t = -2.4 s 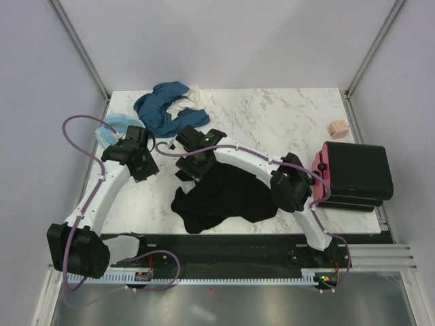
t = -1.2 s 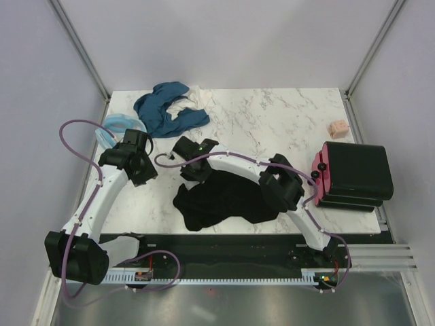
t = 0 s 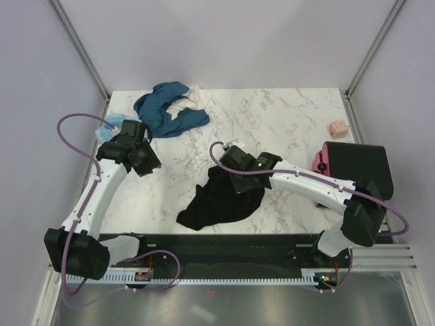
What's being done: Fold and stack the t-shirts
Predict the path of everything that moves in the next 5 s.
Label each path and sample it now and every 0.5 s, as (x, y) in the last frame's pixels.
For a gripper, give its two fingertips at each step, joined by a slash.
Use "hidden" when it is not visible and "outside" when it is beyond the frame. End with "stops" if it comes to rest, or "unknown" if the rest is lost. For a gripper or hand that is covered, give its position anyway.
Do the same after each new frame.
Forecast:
black t-shirt: (223, 198) (223, 197) (224, 196) (224, 192) (224, 164) (224, 173) (233, 191) (236, 199) stops
robot's left gripper: (152, 170)/(159, 166) (155, 170)/(162, 166) (157, 166)/(164, 163) (158, 166)/(164, 163) (159, 164)/(165, 160) (160, 158)/(167, 154) (166, 157)/(172, 154) (164, 159)/(171, 156) (170, 163)/(177, 160) (164, 166)/(172, 162) (162, 166)/(171, 162)
robot's right gripper: (239, 187)/(239, 187) (244, 189)/(258, 186) (248, 179)/(254, 178) (243, 168)/(243, 168) (204, 106)/(204, 106) (222, 126)/(222, 126) (273, 179)/(273, 179) (282, 198)/(289, 200) (236, 183)/(249, 181) (208, 194)/(219, 190) (206, 194)/(217, 190)

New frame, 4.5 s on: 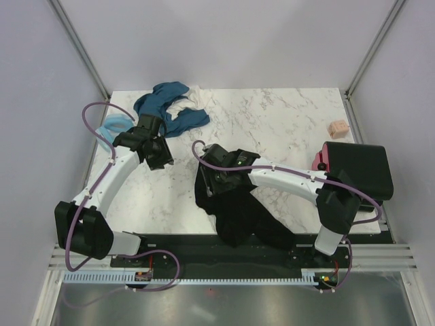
black t-shirt: (237, 200) (237, 200) (237, 200) (236, 200) (214, 191) (200, 141) (231, 189) (231, 192) stops
robot's right gripper: (208, 194)/(219, 190) (206, 194)/(217, 190) (209, 191)/(220, 188) (212, 187)/(213, 186) (203, 163)/(203, 163) (205, 119)/(205, 119) (241, 188)/(241, 188) (226, 206)/(235, 202) (249, 176)/(261, 173) (241, 198)/(253, 196) (240, 202)/(252, 199)

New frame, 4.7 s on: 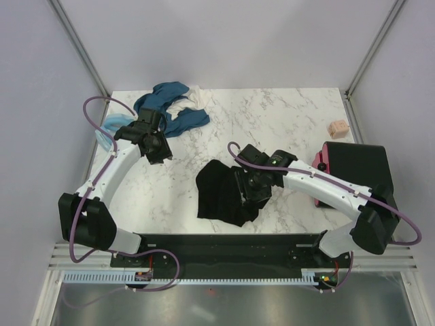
black t-shirt: (231, 193) (231, 193) (231, 193) (230, 182) (211, 167) (200, 169) (195, 176) stops
robot's left gripper: (163, 161)/(170, 158) (163, 161)/(170, 158) (163, 161)/(170, 158) (166, 161)/(172, 158) (168, 158)/(175, 155) (151, 149)/(159, 145) (154, 144)/(161, 141) (155, 148)/(161, 145) (156, 151)/(162, 147) (156, 153)/(163, 150) (158, 155)/(164, 152)
robot's right gripper: (242, 204)/(254, 201) (239, 201)/(251, 199) (244, 200)/(245, 199) (236, 164)/(236, 164) (206, 131)/(206, 131) (183, 188)/(195, 184) (218, 154)/(233, 151) (236, 163)/(248, 159) (220, 165)/(231, 161) (215, 174)/(221, 172) (213, 153)/(213, 153)

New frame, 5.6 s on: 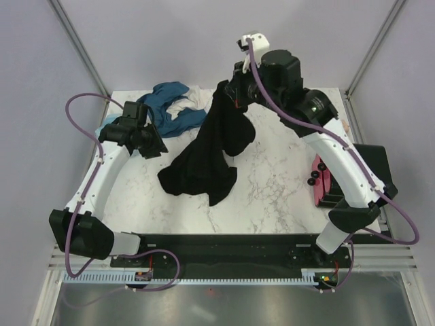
black t-shirt: (211, 153) (223, 153) (234, 153) (233, 160) (232, 167) (231, 171) (232, 171) (219, 156) (200, 135) (188, 124) (198, 131)
robot's left gripper: (161, 153)/(167, 150) (164, 154)/(171, 151) (185, 170)/(196, 168) (213, 186)/(225, 186) (224, 180)/(236, 179) (227, 185)/(239, 185) (226, 194)/(238, 194) (227, 199)/(227, 199) (201, 169)/(201, 169) (146, 118)/(146, 118) (167, 132)/(167, 132)
robot's right gripper: (224, 89)/(224, 89) (243, 68)/(243, 68) (247, 76)/(247, 76) (232, 105)/(232, 105) (241, 120)/(241, 120) (244, 114)/(244, 114) (245, 110)/(245, 110) (246, 110)/(246, 110) (258, 113)/(258, 113) (272, 100)/(272, 100) (269, 102)/(269, 102)

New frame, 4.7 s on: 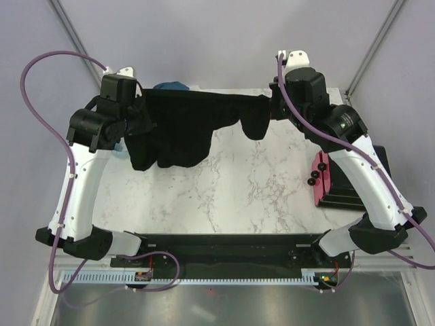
black t-shirt: (187, 124) (203, 132) (217, 130) (228, 149) (209, 184) (204, 188) (203, 189) (202, 190) (202, 190) (202, 190) (213, 179)
robot's left gripper: (151, 121)/(151, 121) (175, 133)/(175, 133) (202, 124)/(202, 124) (197, 185)/(197, 185) (174, 212)/(175, 212) (165, 203)/(180, 201) (160, 200)/(175, 197) (166, 180)/(181, 176) (170, 179)/(184, 175) stops
robot's right gripper: (271, 100)/(271, 100) (263, 100)/(263, 100) (277, 77)/(277, 77) (284, 113)/(284, 113) (274, 184)/(277, 184) (275, 170)/(283, 169) (245, 157)/(251, 156) (217, 145)/(222, 145) (212, 155)/(218, 155) (216, 161)/(216, 161) (232, 120)/(232, 120)

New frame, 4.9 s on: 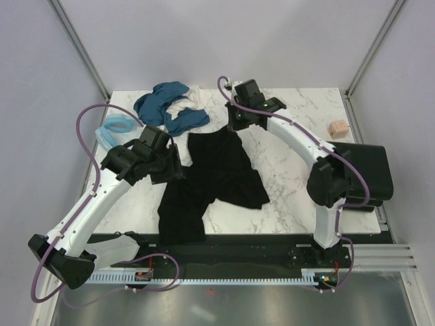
black t-shirt: (211, 182) (229, 160) (237, 177) (239, 179) stops
robot's left gripper: (171, 179)/(185, 175) (171, 180)/(185, 176) (175, 177)/(189, 174) (178, 174)/(191, 172) (179, 172)/(192, 171) (181, 173)/(193, 171) stops
robot's right gripper: (229, 129)/(229, 129) (245, 119)/(245, 119) (265, 201)/(266, 201) (272, 151)/(282, 151) (269, 171)/(278, 170) (266, 171)/(275, 170) (267, 163)/(277, 163) (263, 161)/(273, 161) (266, 159)/(276, 159) (264, 159)/(274, 159) (264, 164)/(272, 164)

